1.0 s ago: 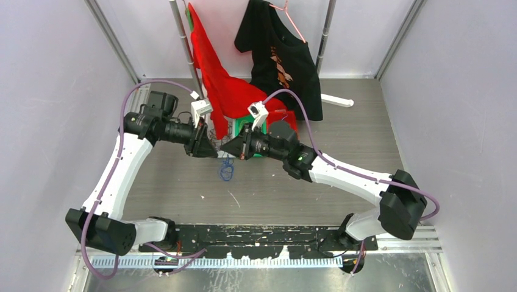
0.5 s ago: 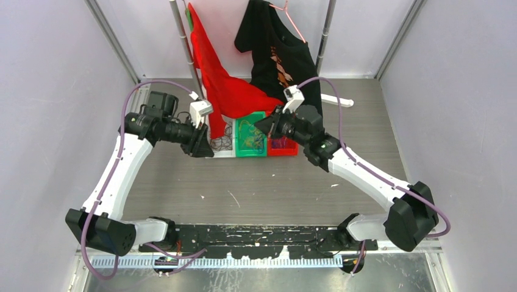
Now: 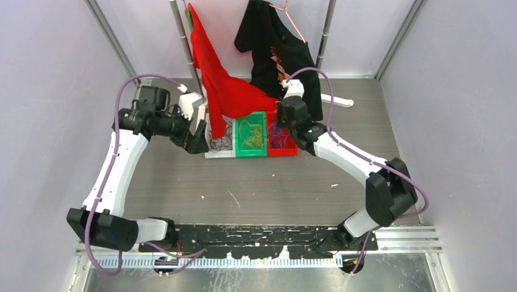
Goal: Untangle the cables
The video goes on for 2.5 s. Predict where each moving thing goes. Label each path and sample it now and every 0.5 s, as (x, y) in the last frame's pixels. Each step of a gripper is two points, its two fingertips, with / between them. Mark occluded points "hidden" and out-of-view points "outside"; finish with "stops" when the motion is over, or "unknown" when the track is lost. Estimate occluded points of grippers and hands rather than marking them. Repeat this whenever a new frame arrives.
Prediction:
robot's left gripper: (192, 137)/(209, 149) (173, 129)/(193, 137) (171, 144)/(190, 145) (177, 148)/(196, 149) (179, 139)/(200, 142) (179, 140)/(199, 143)
robot's right gripper: (279, 112)/(280, 112) (282, 106)/(307, 106) (349, 129)/(373, 144) (358, 145)/(378, 160) (338, 144)/(359, 152) (337, 141)/(358, 149)

